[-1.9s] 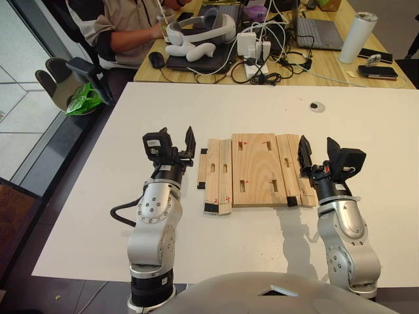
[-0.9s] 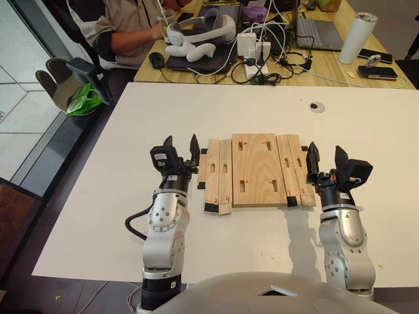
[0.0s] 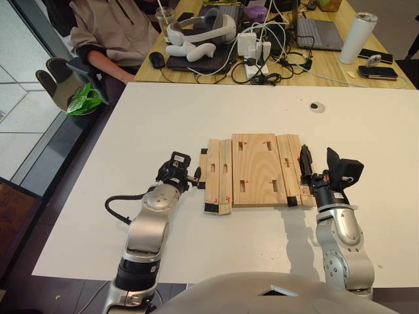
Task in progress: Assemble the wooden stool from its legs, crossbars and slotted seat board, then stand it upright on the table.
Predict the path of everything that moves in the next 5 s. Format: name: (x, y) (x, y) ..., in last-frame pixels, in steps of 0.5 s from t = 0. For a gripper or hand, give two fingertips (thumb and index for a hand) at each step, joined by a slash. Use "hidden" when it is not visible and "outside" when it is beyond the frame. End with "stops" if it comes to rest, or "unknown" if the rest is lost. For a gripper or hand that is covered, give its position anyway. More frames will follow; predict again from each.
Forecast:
short wooden crossbar with black taped ends: (203, 169) (203, 169) (196, 167) (194, 166) (194, 166) (204, 148) (221, 117) (238, 87) (251, 72) (264, 78) (264, 83)
left gripper: (174, 164)/(199, 167) (181, 166)/(206, 173) (169, 161)/(194, 166) (172, 164)/(194, 170) (181, 170)/(198, 177) (192, 154)/(205, 162) (205, 127)/(217, 136) (217, 99)/(229, 110) (227, 87)/(240, 99) (238, 94)/(250, 106) (239, 97)/(251, 109)
right gripper: (304, 145)/(329, 147) (304, 147)/(327, 150) (304, 147)/(327, 150) (304, 146)/(328, 150) (304, 146)/(328, 150) (302, 128)/(323, 131) (297, 99)/(315, 101) (293, 70)/(306, 70) (277, 74)/(289, 72) (258, 67)/(271, 65) (260, 68)/(268, 66)
hand on the left: (141, 81)/(143, 89) (136, 85)/(137, 94) outside outside outside outside outside outside (119, 59)/(124, 64) (103, 81)/(109, 87) (103, 83)/(108, 87)

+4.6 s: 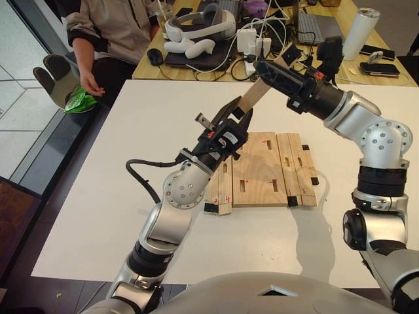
short wooden crossbar with black taped ends: (267, 80) (264, 84) (264, 88) (278, 133) hidden hidden hidden hidden (284, 138) (277, 133) (275, 129)
wooden leg marked 1 with black tape: (288, 169) (288, 169) (288, 169) (288, 169) (288, 169) (288, 169) (287, 166) (285, 161) (281, 156) (273, 151) (271, 148)
wooden leg marked 2 with black tape: (212, 175) (212, 175) (212, 175) (212, 175) (212, 175) (212, 175) (211, 175) (210, 176) (208, 176) (202, 177) (202, 177)
wooden leg marked 4: (225, 176) (225, 176) (225, 176) (225, 176) (225, 176) (225, 176) (224, 176) (223, 176) (221, 177) (216, 177) (215, 177)
slotted wooden seat board: (257, 169) (257, 169) (257, 169) (257, 169) (257, 169) (257, 169) (256, 170) (255, 170) (253, 170) (247, 170) (247, 169)
left gripper: (241, 96)/(253, 108) (239, 97)/(251, 109) (245, 108)/(263, 128) (193, 105)/(215, 110) stops
right gripper: (255, 64)/(267, 63) (261, 69)/(268, 67) (261, 76)/(268, 75) (276, 118)/(287, 110) (290, 132)/(300, 123) (296, 139)/(305, 130) (293, 138)/(303, 129) (290, 134)/(299, 126) (286, 129)/(293, 121) (278, 123)/(285, 114) (274, 121)/(282, 110)
hand on the left: (99, 87)/(105, 92) (103, 82)/(109, 86) (103, 81)/(108, 85) (101, 81)/(107, 85) (101, 82)/(106, 86) (62, 56)/(57, 59) (27, 35)/(18, 36) (13, 27)/(8, 27) (2, 21)/(0, 19) (4, 20)/(0, 13) (17, 20)/(8, 16)

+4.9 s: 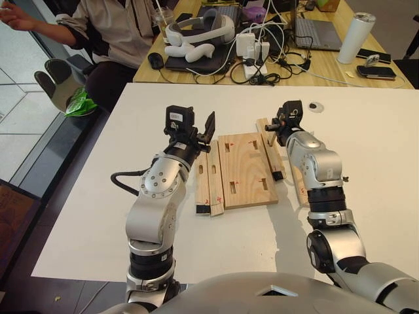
short wooden crossbar with black taped ends: (275, 130) (277, 126) (277, 126) (277, 126) (277, 127) (275, 129) (268, 131) (263, 136) (259, 141) (256, 145) (256, 144)
wooden leg marked 1 with black tape: (271, 148) (272, 148) (272, 148) (272, 148) (272, 148) (271, 148) (271, 148) (274, 148) (276, 147) (278, 146) (279, 145)
right gripper: (275, 120)/(282, 110) (270, 125)/(283, 111) (277, 46)/(298, 38) (281, 25)/(304, 22) (282, 44)/(304, 43) (278, 72)/(298, 73) (268, 106)/(287, 108) (264, 105)/(283, 105) (260, 104)/(279, 103) (260, 109)/(277, 106) (270, 132)/(283, 128)
hand on the left: (9, 11)/(1, 4) (46, 58)/(39, 63) (66, 31)/(61, 40) (66, 27)/(54, 34) (53, 38)/(27, 41) (66, 42)/(44, 39) (107, 40)/(109, 29) (101, 60)/(103, 56) (95, 81)/(97, 82) (90, 97)/(92, 103) (90, 96)/(92, 103)

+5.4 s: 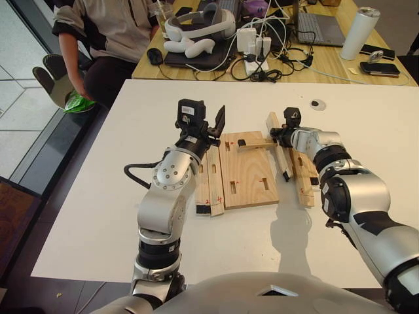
short wooden crossbar with black taped ends: (257, 143) (276, 97) (308, 40) (310, 51) (311, 46) (320, 37) (313, 32) (324, 36) (299, 136) (290, 149) (284, 154)
wooden leg marked 1 with black tape: (280, 146) (296, 107) (317, 55) (306, 62) (301, 59) (306, 56) (284, 61) (338, 59) (327, 138) (320, 150) (316, 154)
left gripper: (203, 101)/(225, 105) (198, 101)/(220, 104) (221, 104)/(242, 105) (261, 104)/(282, 109) (264, 112)/(284, 117) (252, 101)/(273, 106) (234, 97)/(253, 99) (200, 139)/(214, 142) (160, 123)/(180, 123) (157, 118)/(178, 118) (156, 114)/(176, 114)
right gripper: (273, 133)/(283, 130) (296, 92)/(304, 92) (326, 28)/(331, 31) (319, 26)/(324, 30) (319, 25)/(325, 28) (335, 28)/(340, 30) (322, 41)/(329, 43) (352, 45)/(359, 48) (333, 129)/(338, 129) (323, 140)/(329, 141) (317, 146)/(323, 146)
hand on the left: (90, 94)/(93, 100) (88, 93)/(91, 99) (87, 93)/(89, 100) (89, 93)/(91, 101) (92, 92)/(94, 101) (92, 92)/(91, 100) (82, 85)/(84, 92) (84, 87)/(86, 94) (88, 94)/(91, 100) (89, 94)/(92, 101) (90, 96)/(93, 103)

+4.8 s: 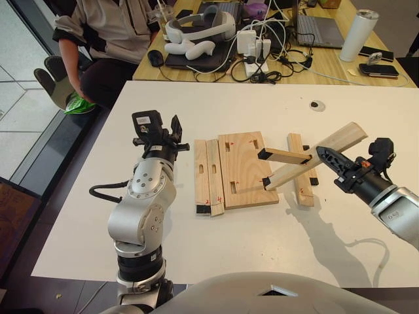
short wooden crossbar with black taped ends: (285, 156) (284, 152) (272, 151) (263, 147) (259, 141) (255, 135) (254, 135) (254, 138) (260, 138) (260, 139) (258, 142)
wooden leg marked 1 with black tape: (316, 156) (317, 151) (307, 142) (297, 132) (292, 124) (288, 116) (286, 116) (285, 118) (290, 118) (290, 119) (288, 121)
slotted wooden seat board: (247, 169) (250, 165) (246, 162) (242, 158) (240, 155) (237, 152) stops
left gripper: (156, 115)/(176, 115) (156, 112)/(176, 111) (159, 107)/(179, 106) (162, 103)/(182, 103) (164, 102)/(184, 101) (165, 101)/(186, 100) (166, 104)/(187, 104) (167, 108)/(188, 108) (165, 114)/(185, 114) stops
right gripper: (317, 147)/(323, 148) (316, 143)/(322, 144) (303, 136)/(310, 136) (291, 128)/(299, 128) (286, 119)/(294, 119) (282, 111)/(290, 110) (280, 111)/(288, 110) (278, 112)/(287, 111) (284, 113)/(292, 111) (284, 115)/(292, 114) (282, 118)/(290, 117)

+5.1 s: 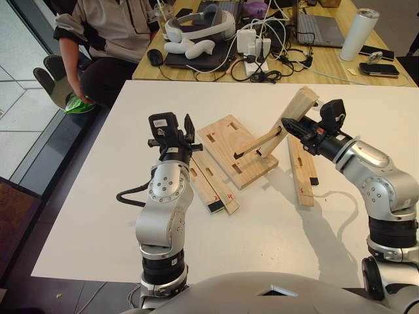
short wooden crossbar with black taped ends: (257, 143) (261, 140) (261, 142) (256, 128) stops
wooden leg marked 3: (302, 169) (302, 169) (302, 169) (302, 169) (302, 169) (302, 169) (302, 169) (308, 150) (324, 101) (326, 47) (316, 10)
slotted wooden seat board: (237, 151) (237, 151) (237, 151) (250, 136) stops
left gripper: (168, 114)/(188, 114) (168, 114)/(188, 114) (168, 115)/(189, 114) (169, 116)/(190, 115) (162, 118)/(183, 119) (159, 119)/(180, 120) (160, 117)/(181, 118) (152, 108)/(174, 109) (131, 89)/(155, 89) (118, 78)/(143, 78) outside
right gripper: (282, 119)/(290, 118) (292, 83)/(308, 78) (294, 67)/(310, 62) (308, 51)/(325, 44) (330, 87)/(348, 87) (305, 181)/(324, 182) (298, 190)/(319, 192) (299, 172)/(320, 173) (313, 130)/(332, 132) (312, 62)/(330, 64) (300, 0)/(316, 0)
hand on the left: (89, 96)/(92, 103) (89, 96)/(92, 103) (71, 94)/(66, 96) (68, 97)/(64, 101) (87, 99)/(91, 105) (80, 99)/(77, 103) (70, 98)/(56, 98) (72, 98)/(54, 96) (68, 97)/(48, 94) (64, 92)/(45, 89) (63, 85)/(47, 83)

